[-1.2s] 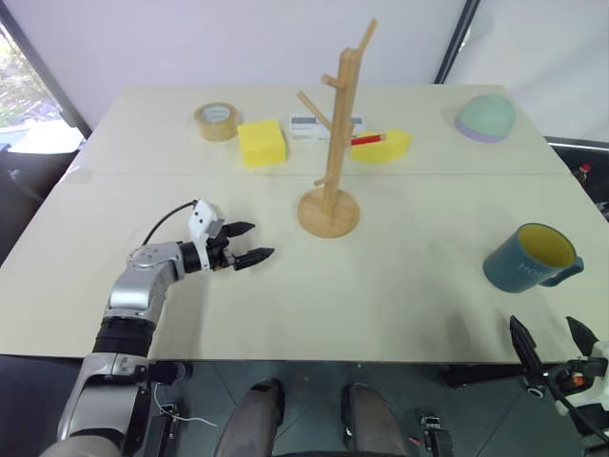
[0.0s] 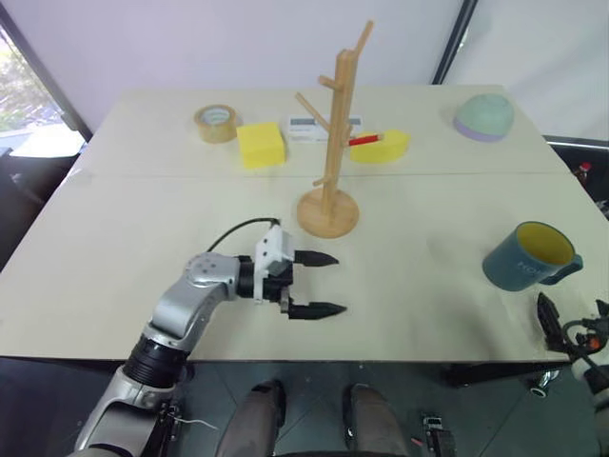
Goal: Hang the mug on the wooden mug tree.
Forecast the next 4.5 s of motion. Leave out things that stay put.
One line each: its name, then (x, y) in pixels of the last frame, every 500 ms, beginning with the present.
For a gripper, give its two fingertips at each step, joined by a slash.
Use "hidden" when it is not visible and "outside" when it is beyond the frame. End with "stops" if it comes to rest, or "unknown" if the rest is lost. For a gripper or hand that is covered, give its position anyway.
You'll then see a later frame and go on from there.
teal mug with yellow interior: (530, 258) (528, 257) (521, 257) (472, 234) (409, 196) (365, 171) (348, 170) (340, 176) (347, 177) (346, 177)
left gripper: (339, 262)/(347, 308) (350, 266)/(358, 316) (344, 259)/(352, 308) (304, 229)/(319, 269) (285, 211)/(303, 250) (273, 200)/(293, 238) (272, 200)/(292, 237) (272, 196)/(293, 234) (251, 200)/(275, 229) (209, 215)/(241, 231)
right gripper: (540, 292)/(598, 300) (544, 276)/(588, 279) (540, 267)/(561, 262) (499, 221)/(507, 214) (427, 172)/(432, 165) (377, 140)/(380, 133) (362, 145)/(368, 125) (372, 147)/(388, 109) (411, 160)/(438, 132) (426, 217)/(457, 205)

